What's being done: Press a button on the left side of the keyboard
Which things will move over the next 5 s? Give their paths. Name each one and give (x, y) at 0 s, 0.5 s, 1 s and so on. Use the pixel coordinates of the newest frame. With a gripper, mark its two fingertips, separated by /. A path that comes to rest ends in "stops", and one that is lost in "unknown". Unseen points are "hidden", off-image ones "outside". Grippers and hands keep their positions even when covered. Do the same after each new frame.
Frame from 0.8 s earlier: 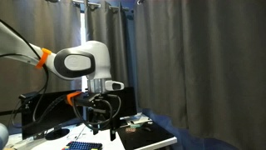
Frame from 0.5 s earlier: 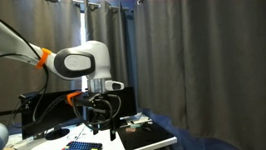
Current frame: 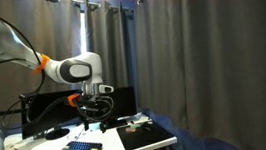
gripper: (105, 132)/(89, 130) (86, 127)/(71, 128) (78, 131)/(64, 133) (78, 130)/(64, 131) (77, 131)/(65, 132) (77, 134)/(73, 135) (79, 139)/(79, 139) (78, 141)/(78, 141) stops

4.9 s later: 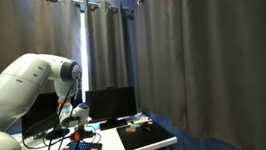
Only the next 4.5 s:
gripper: (78, 143)/(78, 143) (78, 143)/(78, 143) (79, 143)/(78, 143) (79, 143)/(79, 143) (79, 143)/(79, 143) (79, 143)/(79, 143) (80, 142)/(80, 142) (82, 137)/(80, 137) (85, 133)/(77, 134) (91, 127)/(79, 130)

